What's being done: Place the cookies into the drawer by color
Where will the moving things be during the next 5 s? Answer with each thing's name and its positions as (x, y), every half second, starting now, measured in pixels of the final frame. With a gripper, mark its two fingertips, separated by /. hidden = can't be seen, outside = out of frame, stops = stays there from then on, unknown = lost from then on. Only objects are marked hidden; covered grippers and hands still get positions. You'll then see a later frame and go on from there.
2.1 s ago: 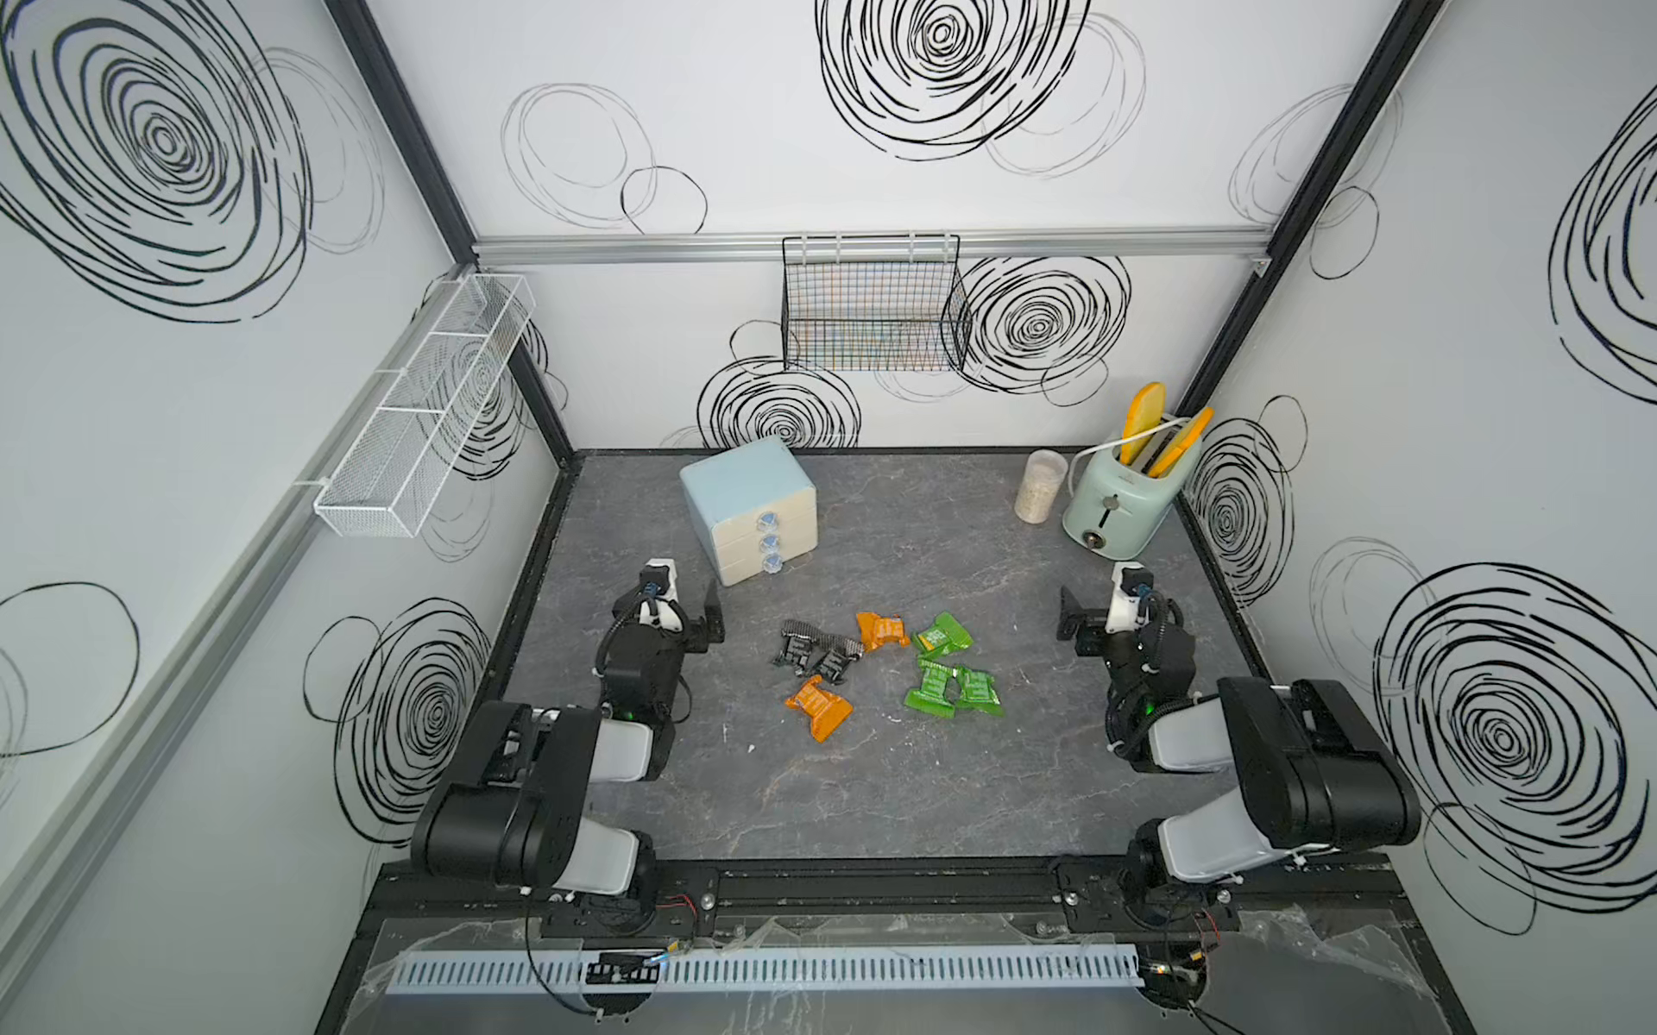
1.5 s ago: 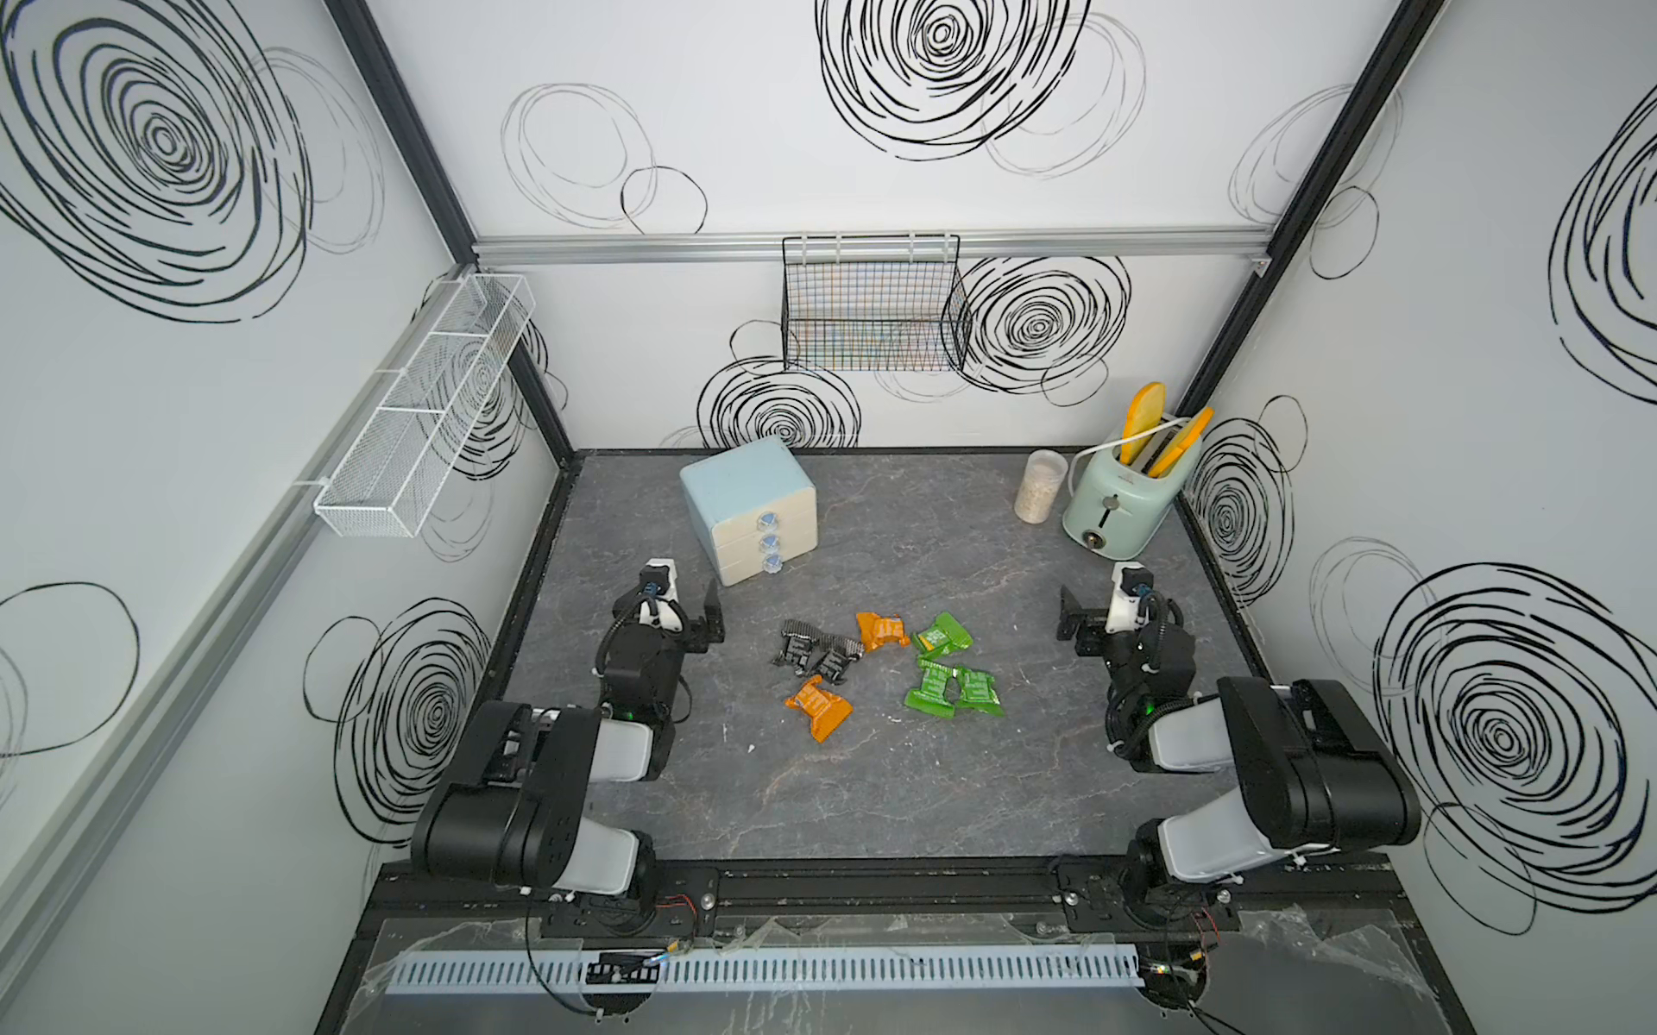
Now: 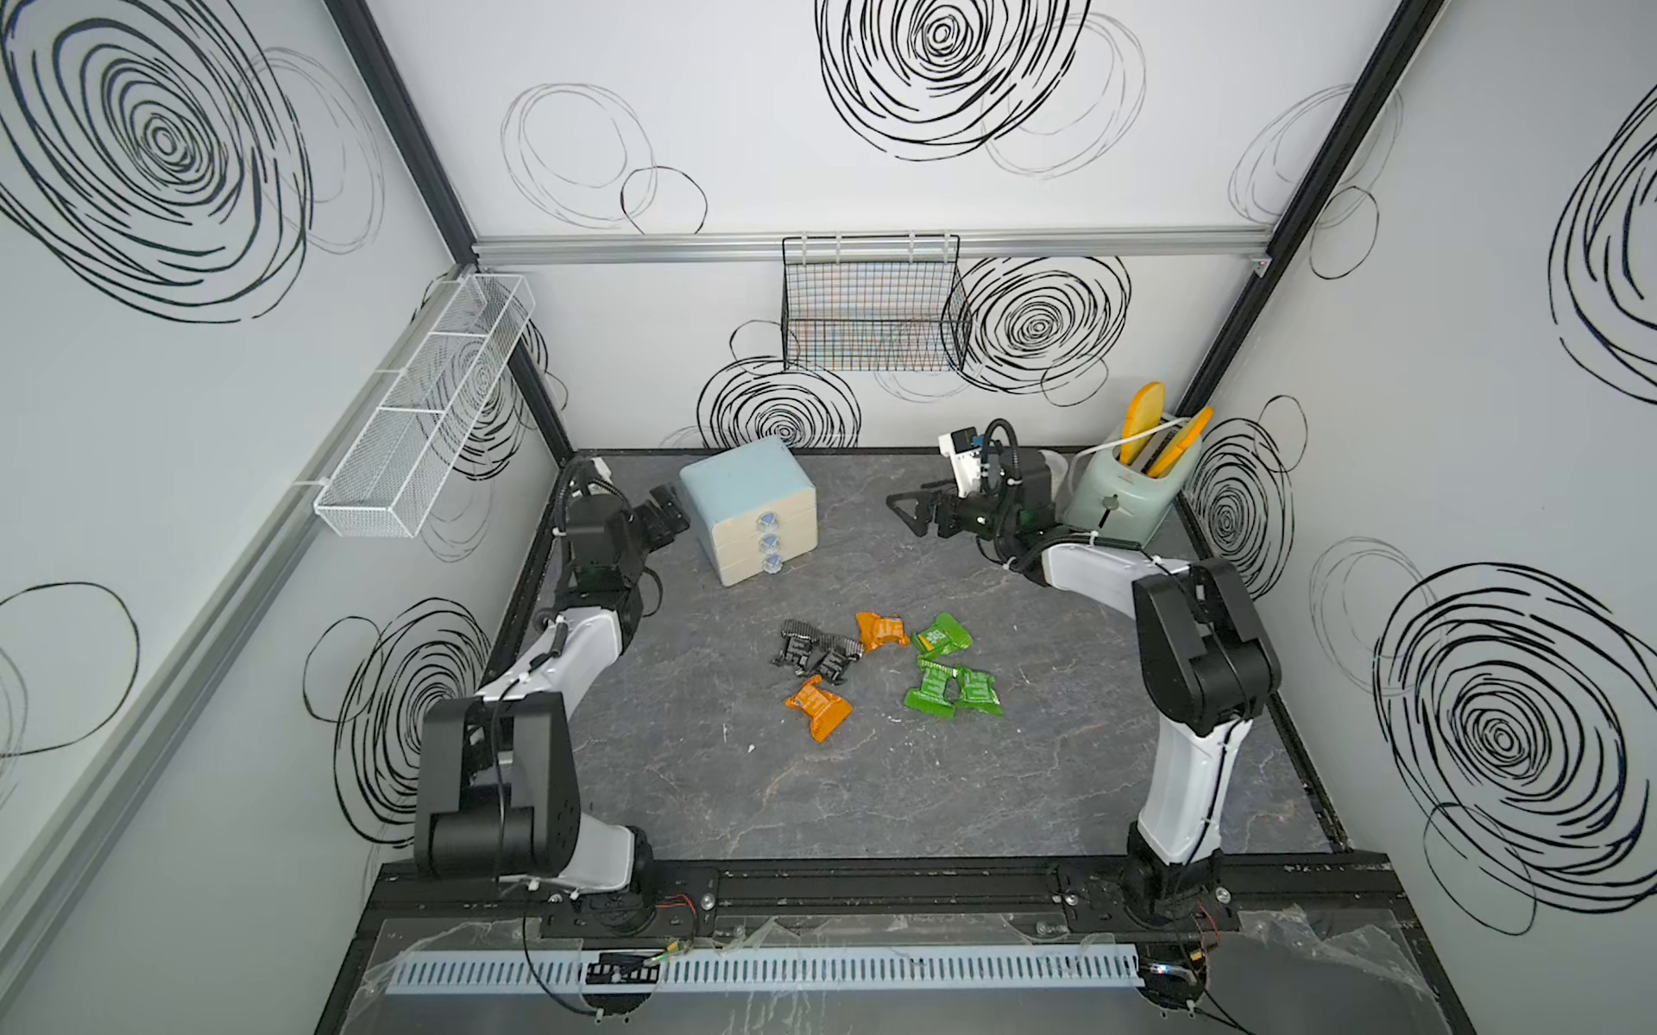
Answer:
light blue drawer cabinet: (748, 510) (748, 510) (748, 510) (750, 510) (752, 510) (760, 513) (768, 517) (777, 525) (796, 544) (813, 556) (812, 556)
cream drawer with blue knob: (751, 494) (751, 494) (751, 494) (752, 494) (755, 495) (765, 497) (773, 501) (782, 510) (802, 529) (818, 543) (818, 543)
left gripper: (634, 499)/(671, 486) (678, 435)/(699, 430) (699, 422)/(715, 437) (706, 427)/(720, 443) (714, 433)/(727, 448) (731, 438)/(741, 454) (752, 441)/(762, 460) (769, 448)/(777, 468) (800, 465)/(807, 483) (822, 476)/(830, 495) (772, 498)/(771, 522)
right gripper: (888, 502)/(932, 484) (847, 494)/(880, 481) (839, 510)/(865, 494) (829, 521)/(854, 505) (818, 528)/(841, 513) (801, 515)/(824, 500) (807, 517)/(828, 504) (818, 528)/(839, 512) (838, 548)/(858, 532) (856, 570)/(874, 555) (850, 594)/(868, 578)

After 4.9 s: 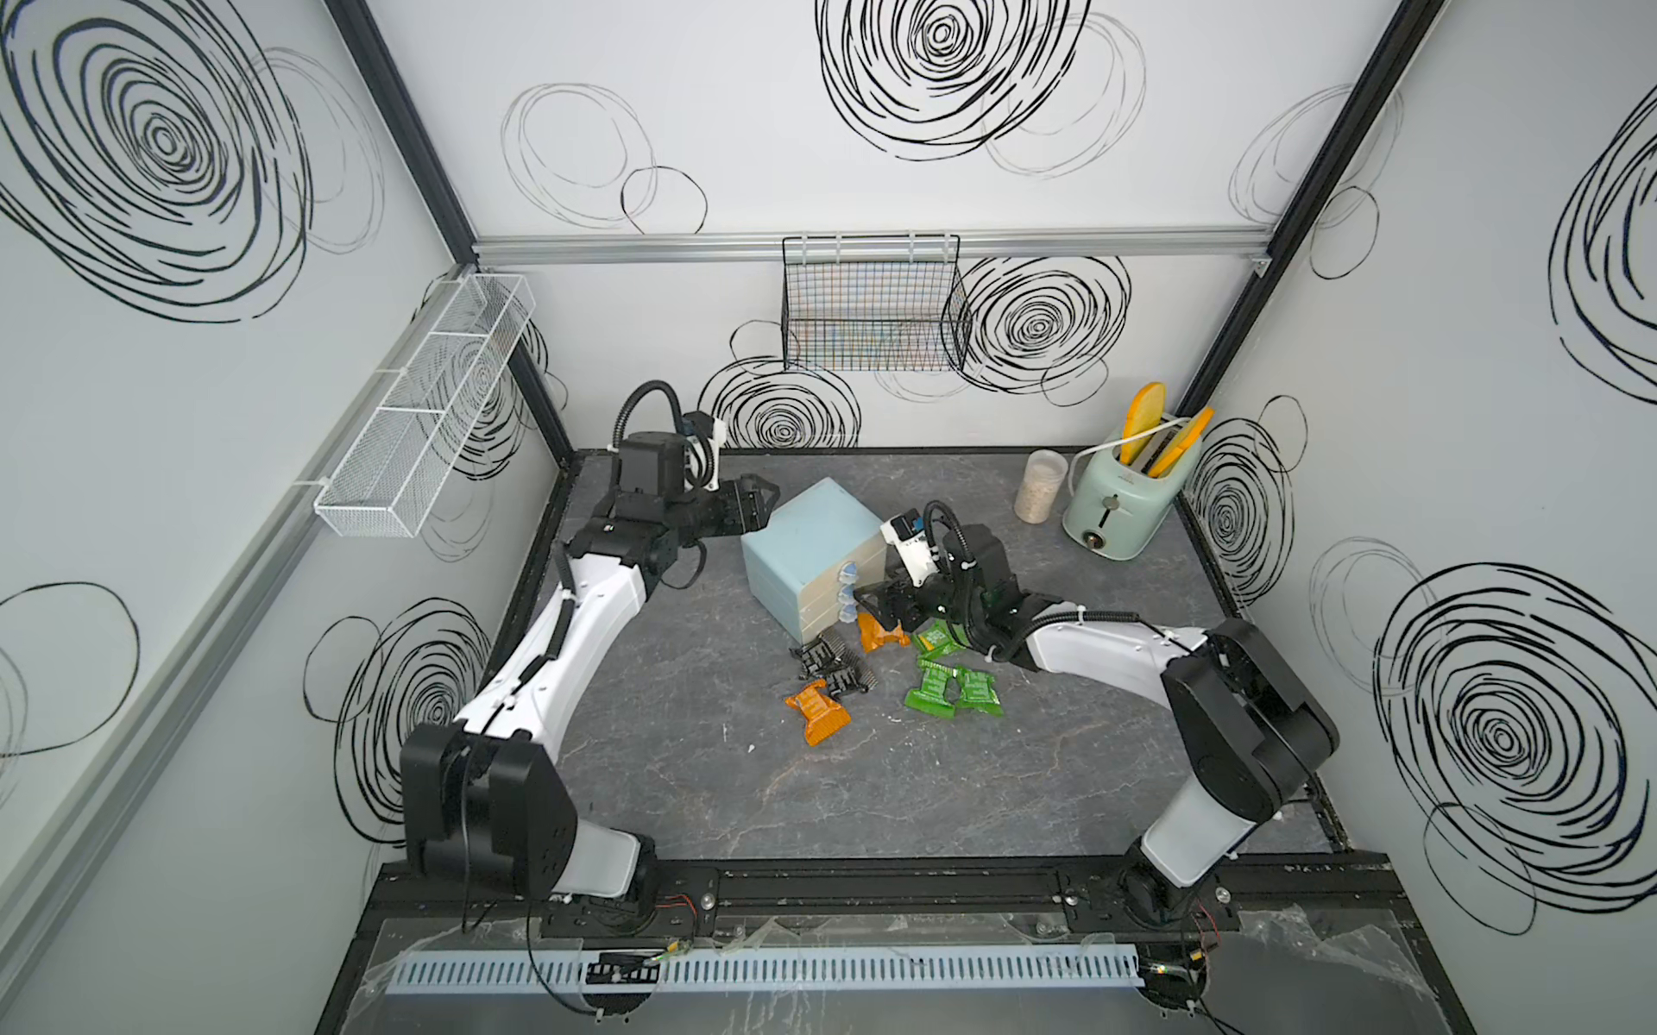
cream drawer with blue knob: (818, 543) (816, 543) (813, 543) (810, 541) (821, 552) (832, 563) (843, 573) stops
left gripper: (774, 484)/(774, 507) (761, 556)/(759, 580) (751, 556)/(746, 582) (746, 556)/(741, 582) (744, 556)/(739, 582) (743, 556)/(738, 582) (741, 556)/(736, 582) (741, 556)/(735, 582) (745, 565)/(740, 591) (757, 597)/(752, 623) (779, 662)/(776, 687)
right gripper: (852, 595)/(870, 580) (844, 587)/(862, 572) (834, 582)/(852, 569) (836, 580)/(847, 572) (847, 592)/(858, 583) (858, 604)/(868, 594) (869, 612)/(879, 602) (870, 613)/(880, 603) (873, 619)/(888, 606) (887, 637)/(908, 620) (918, 671)/(945, 651)

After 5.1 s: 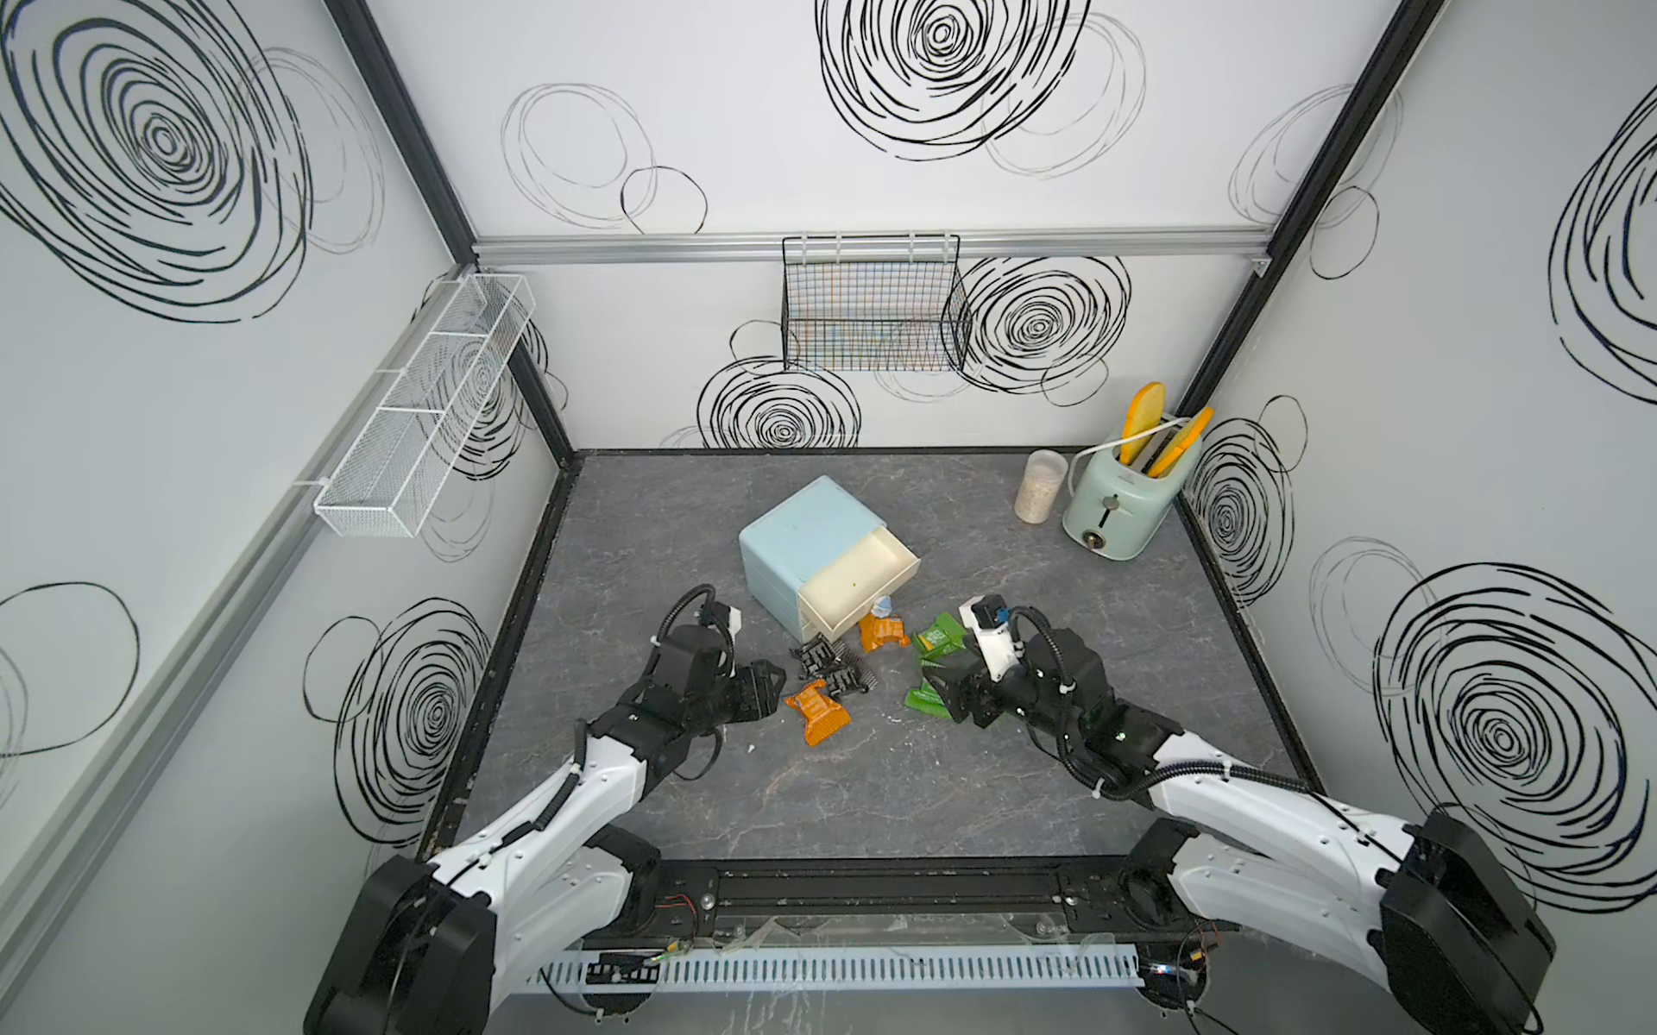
orange cookie packet: (818, 712) (828, 715) (837, 719) (837, 719) (839, 719) (845, 730) (846, 734) (844, 737) (846, 733) (864, 727) (867, 656)
left gripper: (782, 670)/(779, 696) (801, 685)/(797, 708) (820, 701)/(815, 720) (818, 696)/(812, 714) (818, 696)/(813, 714) (824, 710)/(821, 728) (824, 719)/(821, 736) (821, 727)/(818, 742) (826, 713)/(821, 738) (792, 629)/(784, 665) (765, 602)/(754, 640)
right gripper: (922, 675)/(950, 655) (924, 684)/(953, 662) (926, 692)/(955, 669) (913, 713)/(940, 692) (896, 727)/(914, 709) (877, 737)/(891, 721) (866, 742)/(877, 729) (858, 745)/(866, 734) (862, 740)/(867, 730) (874, 735)/(882, 725) (881, 665)/(888, 656)

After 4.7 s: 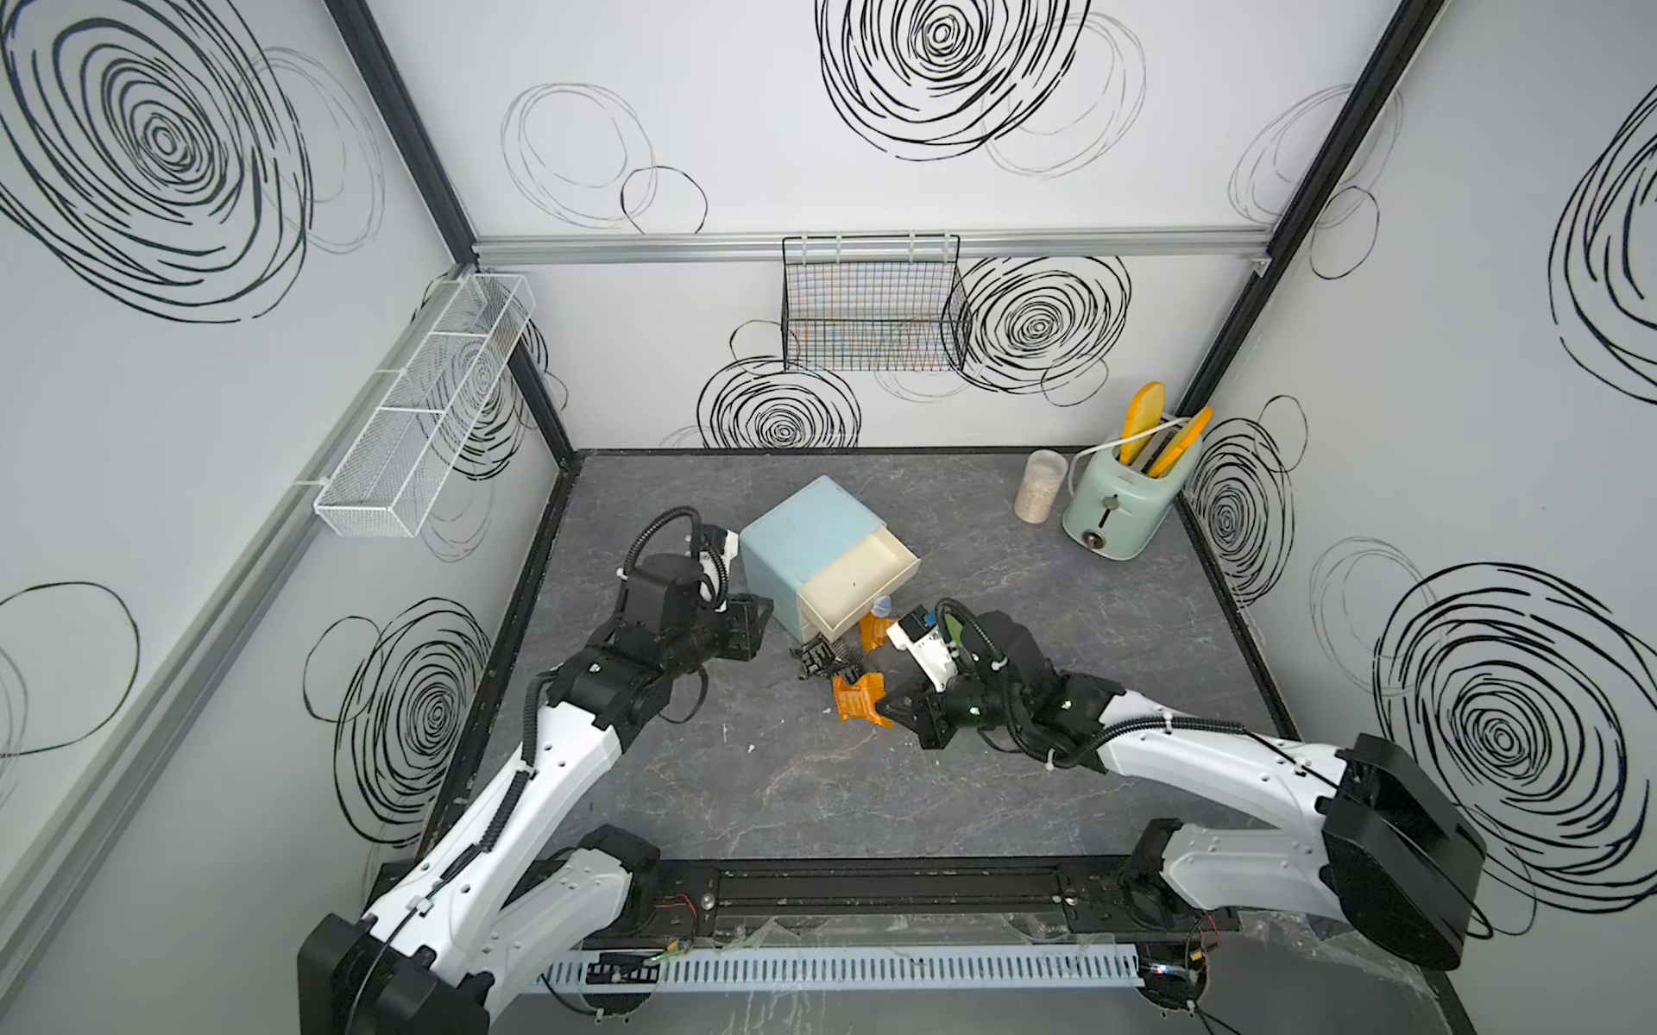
orange cookie packet: (860, 699) (873, 618) (864, 599) (857, 587) (849, 587) (848, 594) stops
right gripper: (875, 709)/(883, 699) (886, 626)/(893, 618) (876, 607)/(884, 599) (868, 595)/(875, 587) (862, 593)/(870, 585) (855, 591)/(864, 582) (850, 581)/(862, 567) (848, 575)/(860, 560) (845, 576)/(856, 563) (839, 577)/(849, 564) (891, 562)/(912, 549)

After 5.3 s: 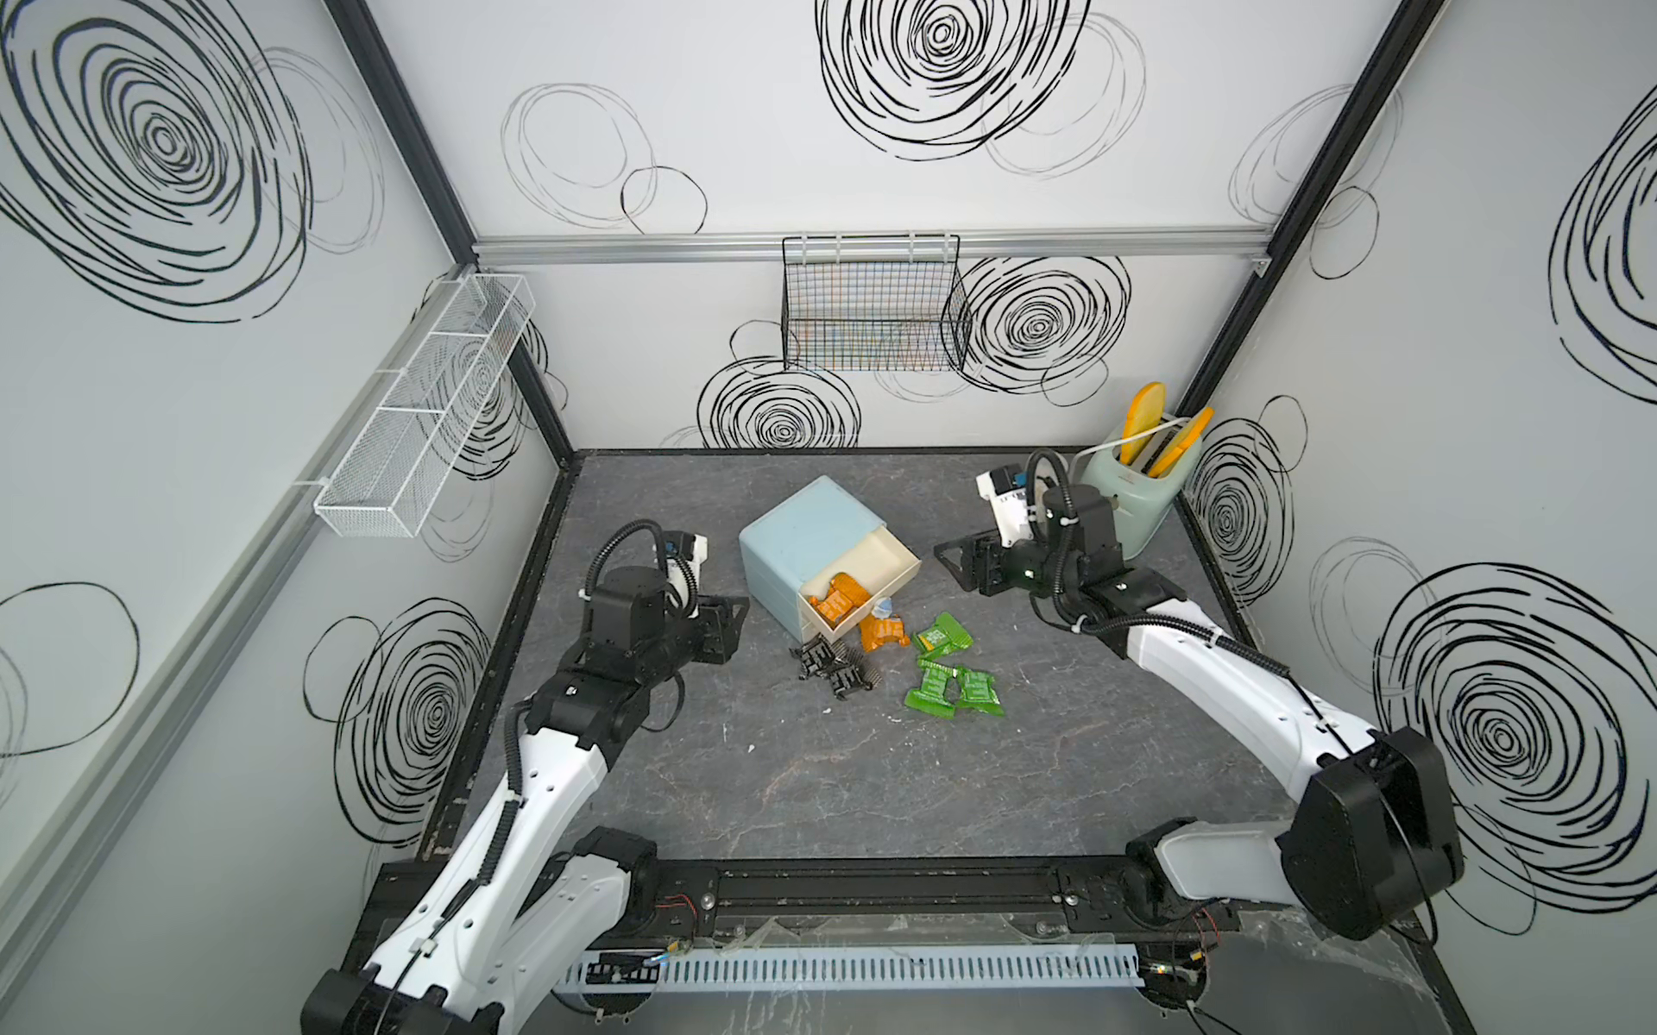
right gripper: (932, 551)/(961, 538) (948, 618)/(968, 603) (909, 634)/(929, 616) (896, 630)/(911, 613) (896, 624)/(909, 611) (899, 625)/(910, 614) (904, 634)/(917, 618) (902, 637)/(917, 618) (890, 630)/(906, 612) (884, 625)/(898, 608) (879, 622)/(892, 606)

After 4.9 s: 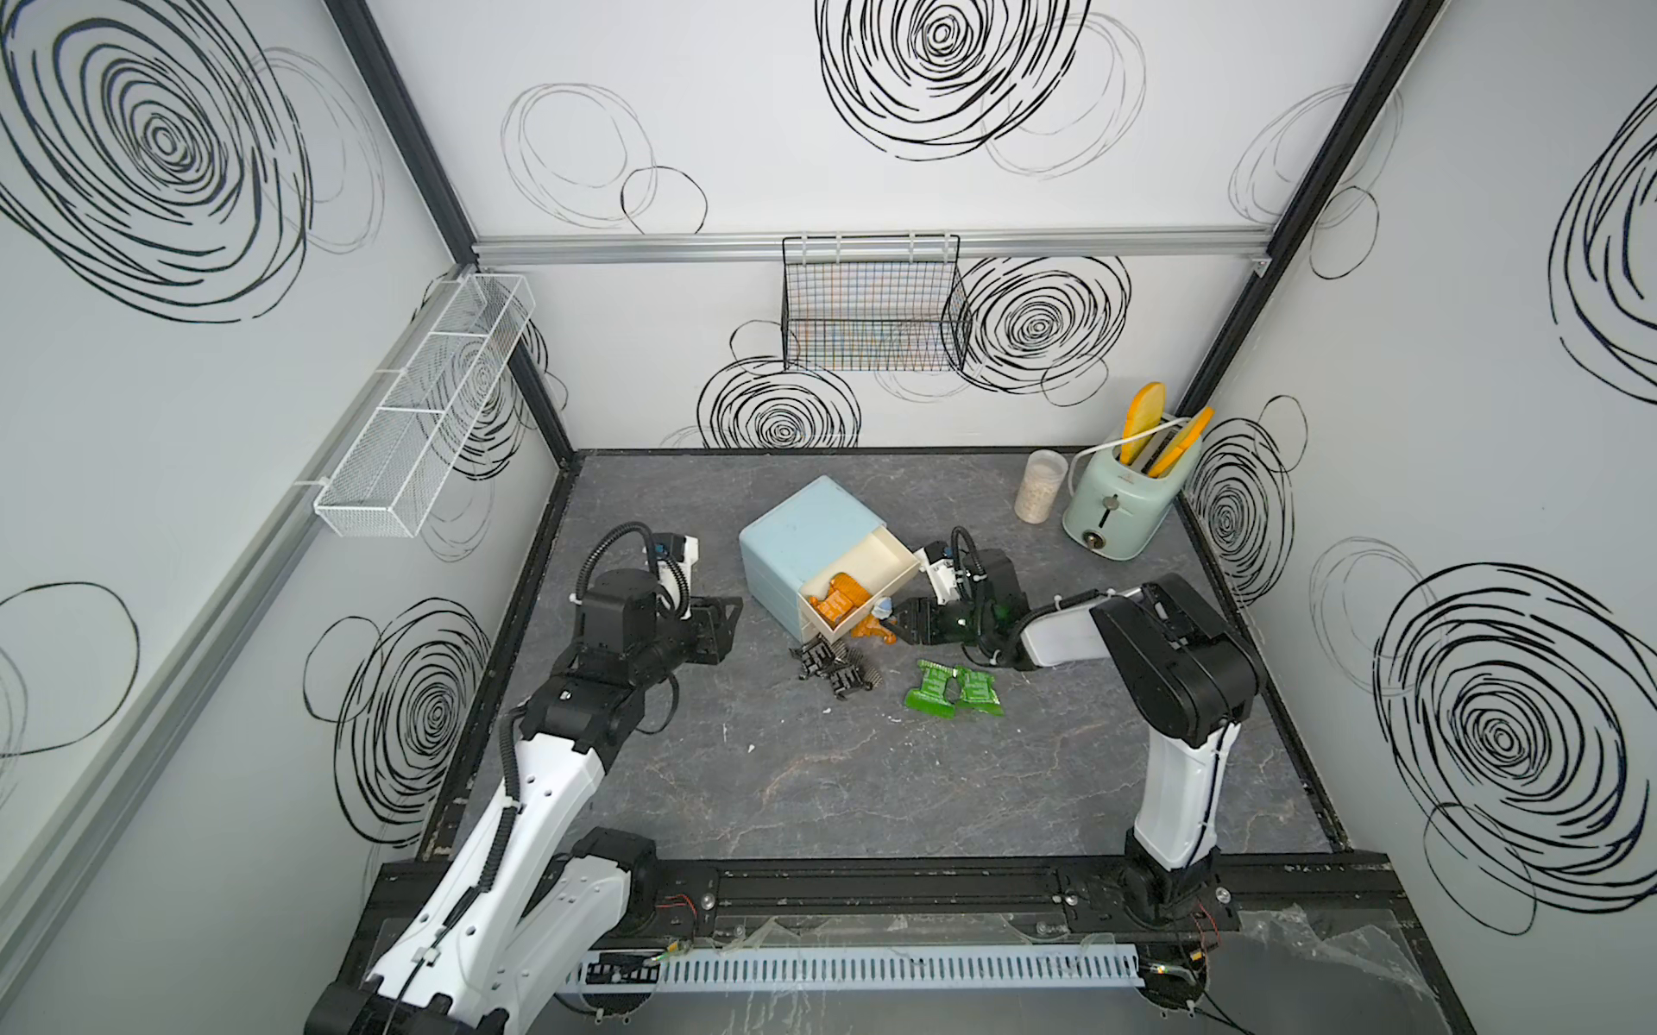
orange cookie packet: (873, 626) (870, 626) (872, 626) (883, 630) (895, 635) (898, 646) (898, 650) (896, 651) (895, 653) (893, 660) (893, 668)
left gripper: (743, 600)/(733, 639) (741, 600)/(733, 639) (741, 600)/(733, 639) (741, 600)/(733, 639) (741, 600)/(733, 639) (745, 607)/(736, 646) (763, 633)/(751, 674) (795, 676)/(779, 718) (821, 702)/(802, 743) (840, 719)/(818, 758) (849, 730)/(826, 768)
right gripper: (880, 621)/(893, 605) (876, 625)/(889, 610) (879, 628)/(890, 617) (891, 639)/(899, 629) (902, 651)/(909, 641) (910, 662)/(921, 649) (908, 661)/(924, 643) (901, 638)/(917, 622) (892, 626)/(906, 612) (892, 639)/(904, 626) (901, 657)/(911, 644)

